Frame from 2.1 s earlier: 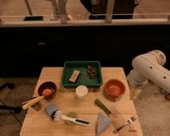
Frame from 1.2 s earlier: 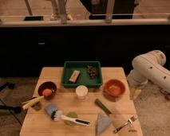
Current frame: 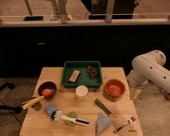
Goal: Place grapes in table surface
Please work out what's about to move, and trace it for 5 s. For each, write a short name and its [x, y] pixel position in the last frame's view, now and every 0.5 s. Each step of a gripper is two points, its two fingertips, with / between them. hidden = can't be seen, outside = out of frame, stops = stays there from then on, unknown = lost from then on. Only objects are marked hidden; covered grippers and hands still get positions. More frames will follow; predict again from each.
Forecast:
robot's right gripper: [131, 99]/[126, 80] [131, 99]/[126, 80] [131, 99]/[126, 80] [131, 99]/[124, 80] [123, 98]/[109, 82] [114, 97]/[100, 82] [114, 98]/[100, 83] [109, 91]/[94, 78] [101, 82]/[84, 73] [97, 77]/[81, 69] [97, 76]/[81, 68]

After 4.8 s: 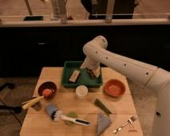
robot's right gripper: [97, 77]/[81, 69] [98, 75]/[82, 67] [98, 70]/[82, 64] [95, 66]/[79, 62] [92, 65]/[77, 62] [92, 65]/[77, 62] [92, 65]/[77, 62] [92, 67]/[78, 65] [94, 68]/[80, 66] [96, 70]/[82, 68] [96, 71]/[82, 69]

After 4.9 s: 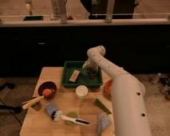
robot's right gripper: [96, 71]/[83, 69] [96, 71]/[82, 69] [94, 72]/[83, 70] [91, 71]/[88, 70] [90, 70]/[89, 70] [89, 68]/[88, 68] [88, 67]/[87, 67] [88, 68]/[84, 67] [87, 68]/[85, 67] [88, 68]/[84, 67] [93, 68]/[80, 67]

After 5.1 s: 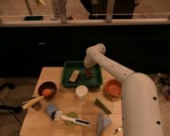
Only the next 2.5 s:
robot's right gripper: [93, 68]/[79, 67] [93, 68]/[79, 67] [93, 69]/[79, 68] [94, 71]/[80, 68] [94, 72]/[80, 69] [94, 73]/[81, 70]

